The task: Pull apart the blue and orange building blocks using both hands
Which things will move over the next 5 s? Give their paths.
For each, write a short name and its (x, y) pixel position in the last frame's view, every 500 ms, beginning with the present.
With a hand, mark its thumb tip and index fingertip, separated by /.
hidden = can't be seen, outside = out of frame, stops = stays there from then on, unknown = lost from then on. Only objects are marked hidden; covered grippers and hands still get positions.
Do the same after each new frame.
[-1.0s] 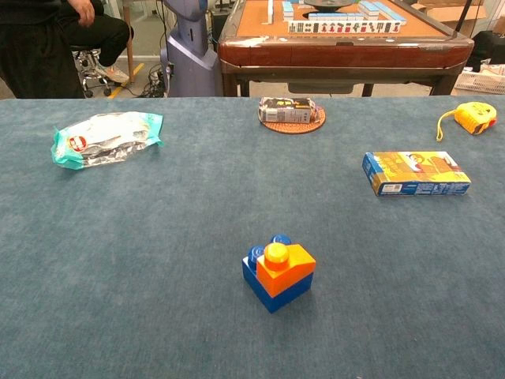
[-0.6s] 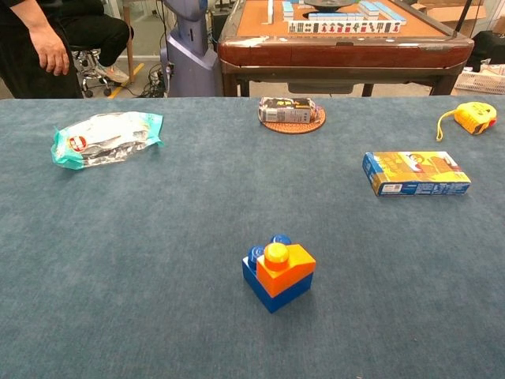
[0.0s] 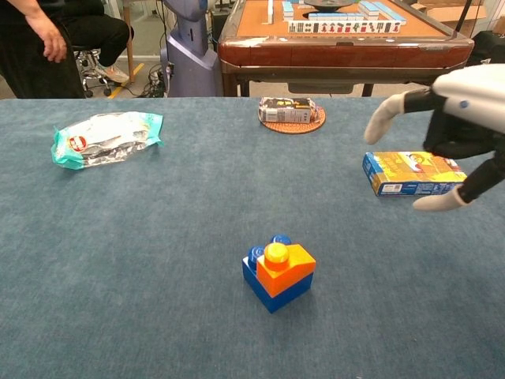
blue building block: (277, 275) (277, 275) (277, 275) (277, 275) (278, 275) (277, 268) (286, 193) (290, 110) (260, 74) (225, 69) (192, 72)
orange building block: (285, 268) (285, 268) (285, 268) (285, 269) (286, 270) (285, 262) (296, 180) (304, 89) (277, 48) (240, 42) (204, 44)
left robot hand: outside outside outside outside outside outside outside outside (99, 96)/(115, 21) (122, 89)/(127, 17) (145, 94)/(144, 20)
right robot hand: (414, 205)/(369, 142) (333, 249)/(286, 190) (306, 273)/(268, 225) (297, 281)/(269, 244) (294, 286)/(273, 250) (289, 276)/(275, 243) (302, 198)/(291, 159) (309, 109)/(303, 63) (280, 66)/(276, 16) (241, 59)/(240, 7) (203, 59)/(205, 11)

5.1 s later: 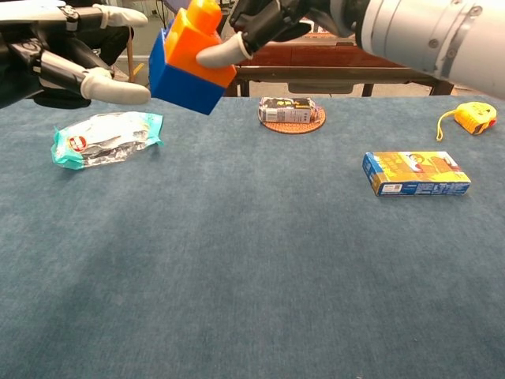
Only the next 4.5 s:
blue building block: (188, 73) (166, 79) (161, 83) (159, 87) (159, 86) (158, 100) (147, 133) (184, 196) (258, 163) (255, 161)
orange building block: (200, 44) (178, 49) (170, 53) (166, 56) (167, 54) (173, 54) (228, 68) (302, 174) (335, 150) (335, 150)
left robot hand: (148, 96)/(146, 21) (156, 98)/(148, 27) (157, 100)/(146, 37) (157, 101)/(142, 49) (157, 99)/(143, 47) (155, 113)/(142, 60) (145, 153)/(137, 99) (147, 192)/(149, 101) (77, 186)/(87, 84) outside
right robot hand: (198, 58)/(200, 11) (175, 65)/(178, 18) (166, 69)/(171, 22) (163, 72)/(169, 24) (165, 70)/(170, 23) (171, 70)/(176, 22) (229, 84)/(231, 33) (302, 156)/(279, 96) (365, 148)/(340, 88) outside

